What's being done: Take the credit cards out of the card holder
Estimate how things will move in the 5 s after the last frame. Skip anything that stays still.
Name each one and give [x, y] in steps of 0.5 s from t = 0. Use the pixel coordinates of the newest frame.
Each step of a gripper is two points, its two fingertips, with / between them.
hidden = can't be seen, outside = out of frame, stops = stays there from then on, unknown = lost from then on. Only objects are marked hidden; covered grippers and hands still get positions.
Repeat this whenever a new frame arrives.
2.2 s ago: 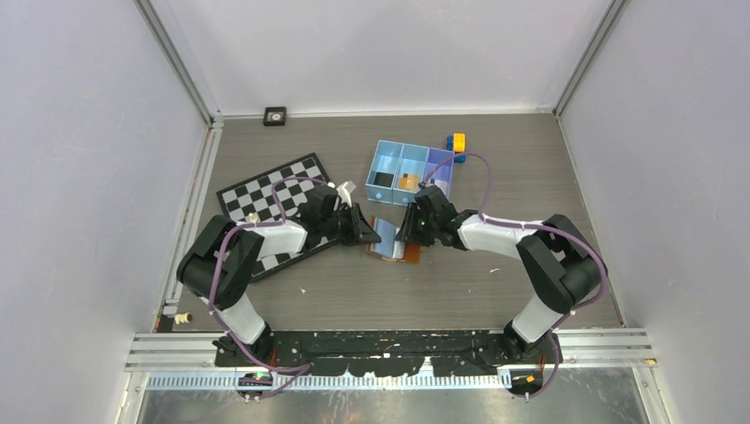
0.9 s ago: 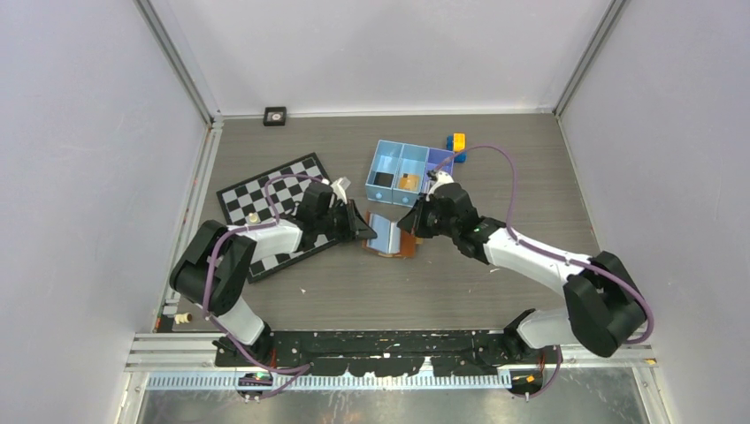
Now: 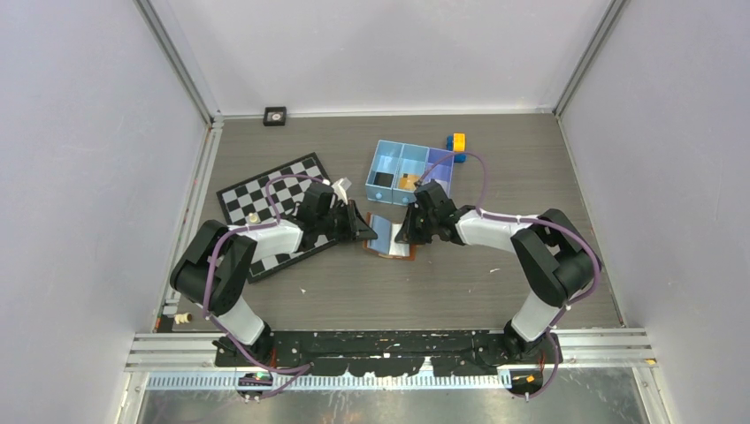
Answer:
robot's right gripper: [397, 240]/[397, 240] [393, 243]/[394, 243] [390, 242]/[394, 243] [382, 234]/[400, 241] [380, 233]/[398, 240] [375, 232]/[391, 239] [378, 236]/[392, 243] [377, 236]/[387, 240] [378, 236]/[386, 239] [391, 238]/[395, 240] [404, 234]/[419, 235]

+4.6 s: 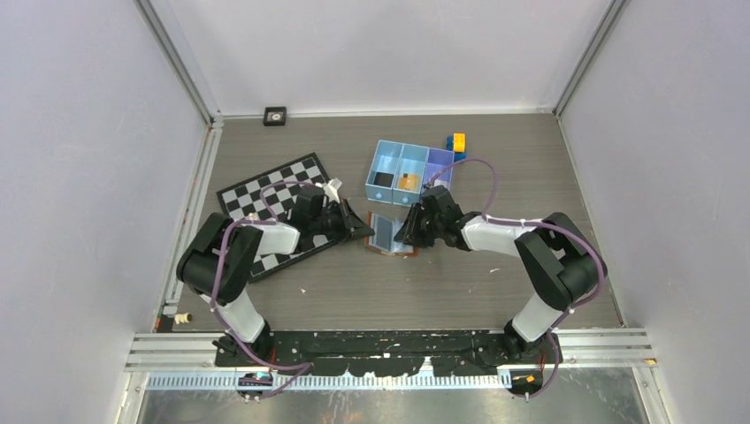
robot's right gripper: [397, 238]/[404, 240] [407, 234]/[423, 235] [404, 223]/[414, 224] [392, 241]/[392, 241] [403, 237]/[403, 237] [400, 238]/[401, 238] [400, 238]/[400, 238] [400, 238]/[400, 238] [401, 238]/[401, 238] [403, 234]/[404, 234] [392, 239]/[394, 239]

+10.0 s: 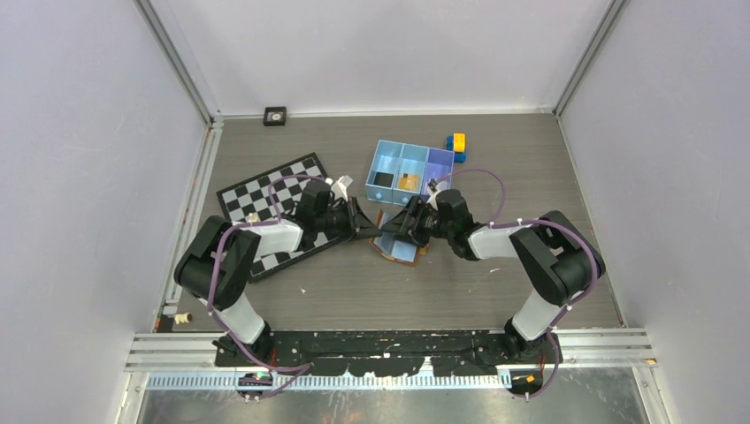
robot's right gripper: [383, 228]/[394, 236] [383, 231]/[394, 238] [382, 229]/[395, 238] [385, 229]/[391, 233] [392, 236]/[393, 236] [394, 237]/[395, 238] [411, 228]/[413, 229] [411, 231]/[412, 231] [398, 240]/[398, 240] stops

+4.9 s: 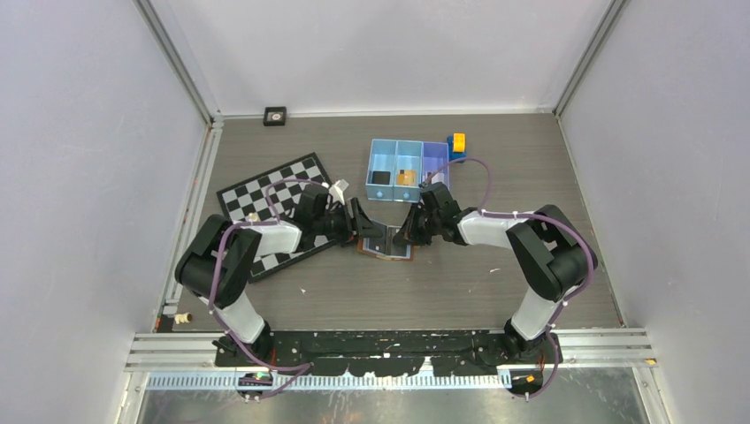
brown card holder: [386, 241] [387, 239] [386, 228] [383, 219] [384, 215] [382, 213] [380, 211] [380, 211] [389, 212] [385, 218] [380, 215]
black credit card: [398, 241] [399, 242] [399, 230] [396, 220] [398, 216] [395, 213] [394, 210] [393, 210] [402, 211] [398, 216] [392, 212]
robot's left gripper: [370, 240]/[382, 234] [377, 240]/[378, 240] [374, 230]/[375, 229] [369, 221]/[370, 221] [371, 218]/[372, 218] [368, 217]/[369, 217] [364, 215]/[365, 215] [366, 216]/[366, 215] [339, 223]/[350, 215] [367, 225]/[373, 223] [374, 224]/[378, 222]
robot's right gripper: [395, 241]/[395, 241] [394, 241]/[394, 241] [404, 224]/[414, 227] [409, 215]/[429, 224] [400, 217]/[415, 225] [397, 216]/[410, 225] [394, 215]/[406, 224] [400, 216]/[400, 216] [408, 217]/[408, 218] [405, 222]/[405, 222] [398, 218]/[398, 218]

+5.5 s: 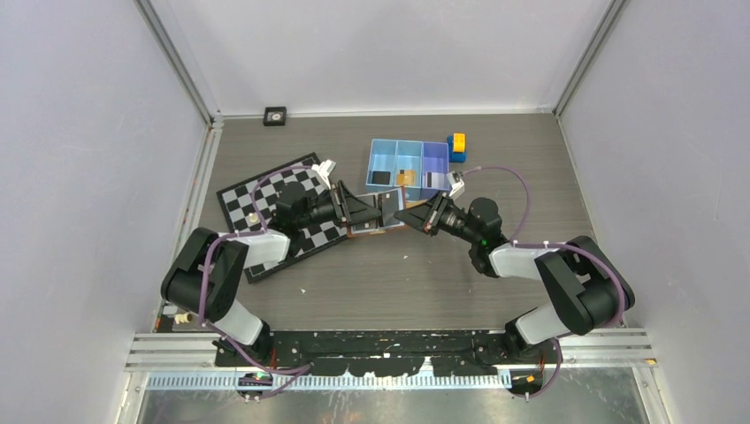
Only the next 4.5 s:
brown card holder: [376, 212] [376, 218] [373, 216] [378, 217] [391, 222] [399, 225] stops
black credit card: [390, 208] [389, 213] [386, 212] [376, 216] [370, 216] [364, 216] [362, 216] [364, 218] [369, 199] [378, 170]
robot's left gripper: [378, 215]/[381, 212] [379, 220]/[382, 217] [379, 216]/[379, 216] [379, 219]/[379, 219] [367, 221]/[367, 221] [358, 219]/[358, 219] [357, 221]/[357, 221] [359, 222]/[359, 222] [364, 209]/[364, 209] [374, 172]/[374, 172]
robot's right gripper: [395, 215]/[395, 215] [394, 219]/[394, 219] [392, 218]/[394, 220] [396, 220]/[397, 221] [408, 222]/[408, 223] [421, 218]/[434, 229] [439, 210]/[456, 220] [433, 185]/[451, 195] [433, 188]/[449, 196] [431, 189]/[446, 197]

